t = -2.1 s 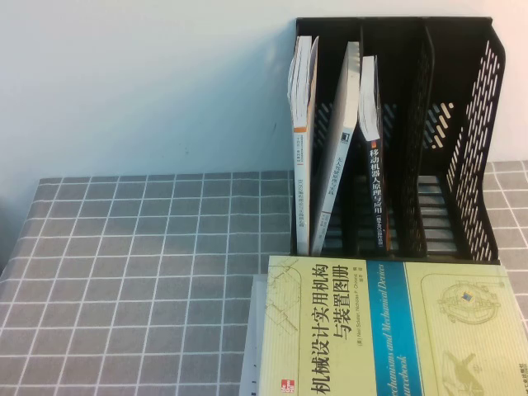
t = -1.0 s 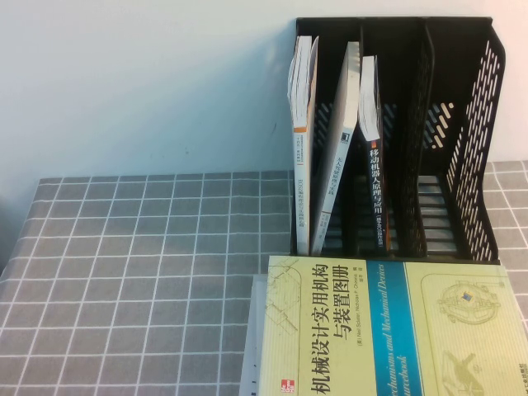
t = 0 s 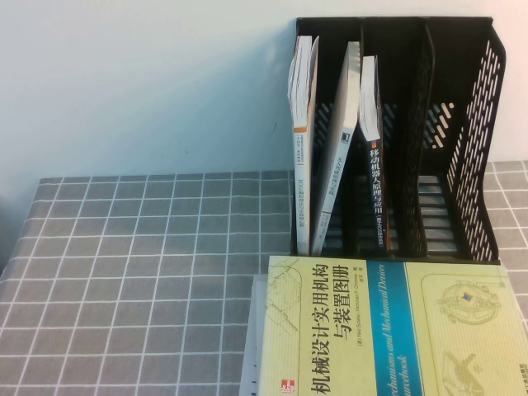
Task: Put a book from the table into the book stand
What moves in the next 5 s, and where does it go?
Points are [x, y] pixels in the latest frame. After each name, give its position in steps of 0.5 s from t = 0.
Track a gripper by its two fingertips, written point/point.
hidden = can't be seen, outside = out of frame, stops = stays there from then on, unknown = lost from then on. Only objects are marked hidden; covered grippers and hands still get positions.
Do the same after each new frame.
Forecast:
yellow-green hardcover book with blue spine: [396, 340] [396, 340] [396, 340] [396, 340] [396, 340] [387, 340] [345, 340] [324, 342] [321, 342] [321, 340] [313, 300]
robot's left gripper: outside outside outside [34, 222]/[34, 222] [135, 238]/[135, 238] [114, 244]/[114, 244] [104, 264]/[104, 264] [119, 294]/[121, 290] [160, 321]/[180, 292] [223, 337]/[239, 310] [231, 297]/[236, 286]
robot's right gripper: outside outside outside outside outside outside [464, 322]/[464, 322] [448, 332]/[448, 332] [477, 273]/[477, 273] [518, 241]/[518, 241] [520, 245]/[520, 245]

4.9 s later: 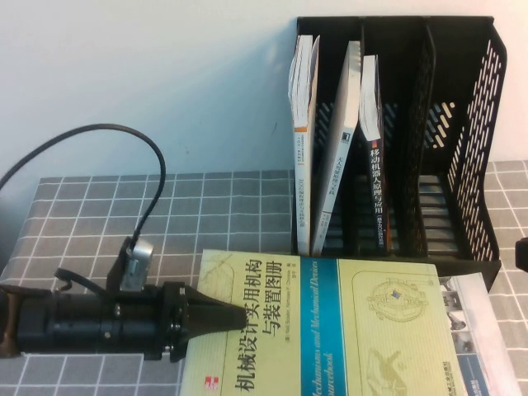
yellow-green hardcover book with blue spine: [321, 333] [282, 169] [272, 30] [351, 8] [334, 49] [351, 106] [375, 144] [371, 153] [371, 153] [372, 153] [404, 136]
robot's left gripper: [233, 315]/[239, 301] [199, 168]/[208, 162] outside outside outside [314, 5]/[332, 0] outside [303, 56]/[303, 56] [241, 77]/[242, 77] [135, 177]/[136, 177] [113, 190]/[113, 190]
robot's right gripper: [519, 244]/[519, 244] [520, 245]/[520, 245] outside outside outside outside outside outside [443, 268]/[443, 268] [337, 250]/[337, 250] [346, 78]/[346, 78]

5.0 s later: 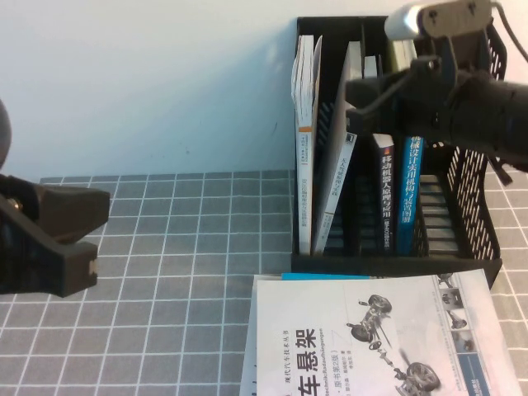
yellow-green hardcover book with blue spine: [404, 136] [391, 136] stops
robot's left gripper: [113, 190]/[113, 190] [93, 219]/[93, 219] [127, 276]/[127, 276] [127, 277]/[127, 277] [123, 280]/[123, 280] outside outside stops
robot's right gripper: [346, 78]/[346, 78] [493, 58]/[493, 58] outside outside outside outside outside outside outside outside outside

